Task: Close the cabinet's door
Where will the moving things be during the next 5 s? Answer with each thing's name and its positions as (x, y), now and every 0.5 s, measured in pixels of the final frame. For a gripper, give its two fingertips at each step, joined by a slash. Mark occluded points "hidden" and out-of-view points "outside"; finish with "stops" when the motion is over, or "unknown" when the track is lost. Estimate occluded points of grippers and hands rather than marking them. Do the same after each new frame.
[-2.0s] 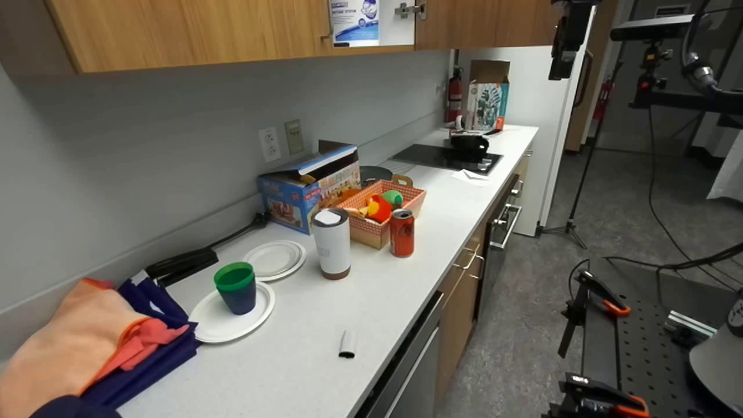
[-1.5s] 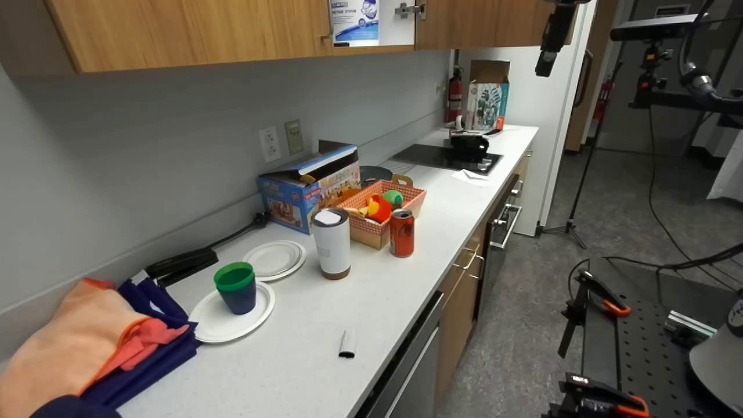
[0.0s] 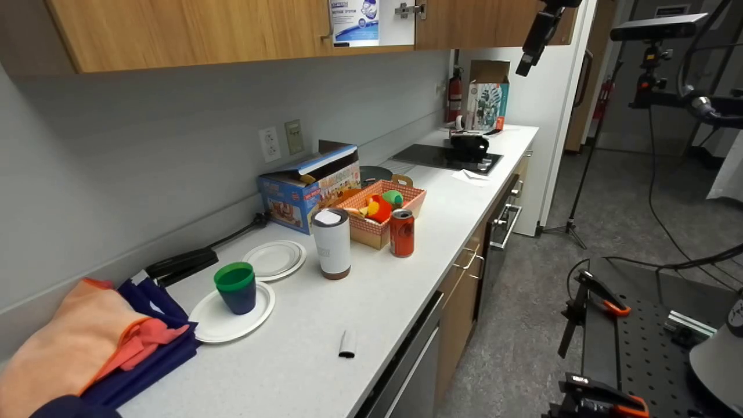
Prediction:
wooden cabinet door: (496, 22) (496, 22) (496, 22) (496, 22) (496, 22) (496, 22) (496, 22) (494, 22) (491, 22) (483, 23) (467, 23)
black robot gripper: (520, 74)/(524, 74) (534, 62)/(538, 62) (549, 34)/(552, 34) outside outside outside outside outside outside outside outside

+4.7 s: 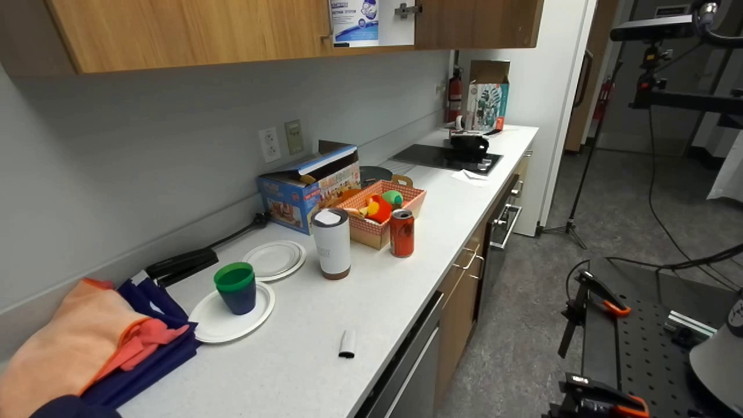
wooden cabinet door: (478, 23) (458, 23) (438, 24) (433, 24) (417, 24) (389, 25) (380, 26) stops

